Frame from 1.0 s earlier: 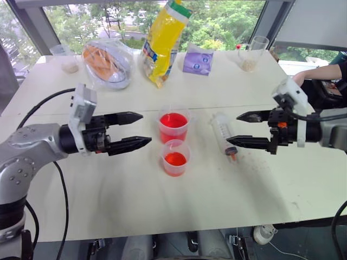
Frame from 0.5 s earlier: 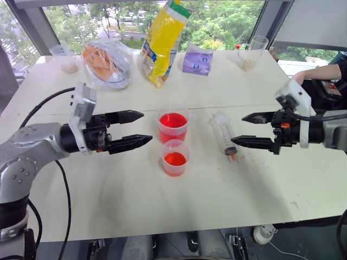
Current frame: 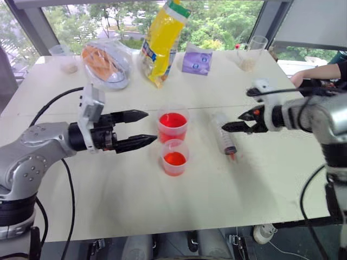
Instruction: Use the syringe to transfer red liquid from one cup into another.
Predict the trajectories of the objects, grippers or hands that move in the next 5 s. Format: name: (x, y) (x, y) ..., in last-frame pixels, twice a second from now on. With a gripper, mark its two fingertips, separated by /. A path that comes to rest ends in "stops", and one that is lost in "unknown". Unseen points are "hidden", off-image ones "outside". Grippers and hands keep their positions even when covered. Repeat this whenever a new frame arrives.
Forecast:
clear plastic syringe: (224, 135) (224, 135) (230, 135) (207, 83) (174, 64) (172, 96) (170, 102) (171, 102) (171, 101) (170, 99) (170, 97)
left gripper: (149, 114)/(158, 137) (147, 116)/(158, 139) (145, 116)/(155, 138) (138, 92)/(149, 115) (139, 82)/(149, 104) (147, 69)/(158, 90) (159, 67)/(170, 84) (162, 73)/(170, 80) (165, 72)/(171, 76) (165, 66)/(171, 72) (166, 61)/(171, 68)
right gripper: (221, 127)/(237, 118) (214, 130)/(232, 121) (214, 131)/(228, 124) (190, 74)/(203, 63) (160, 57)/(177, 48) (160, 90)/(176, 81) (158, 98)/(174, 89) stops

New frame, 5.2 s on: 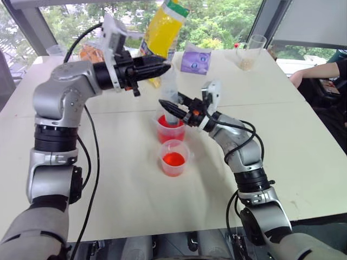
clear plastic syringe: (170, 96) (175, 79) (179, 74) (177, 95) (174, 116) (173, 120) (172, 122) (172, 123) (172, 119) (177, 105) (209, 81)
left gripper: (166, 59)/(171, 66) (147, 52)/(157, 70) (140, 55)/(151, 76) (152, 64)/(161, 85) (164, 73)/(171, 94) (166, 81)/(172, 94) (165, 86)/(170, 96) (164, 92)/(169, 99) (162, 87)/(166, 100) (155, 82)/(160, 104) (142, 97)/(149, 119)
right gripper: (158, 100)/(174, 90) (163, 83)/(179, 72) (166, 78)/(183, 66) (164, 99)/(179, 86) (161, 119)/(176, 105) (160, 123)/(174, 109) (159, 122)/(173, 108) (157, 121)/(171, 107) (158, 116)/(172, 103) (163, 99)/(179, 88) (196, 73)/(207, 69)

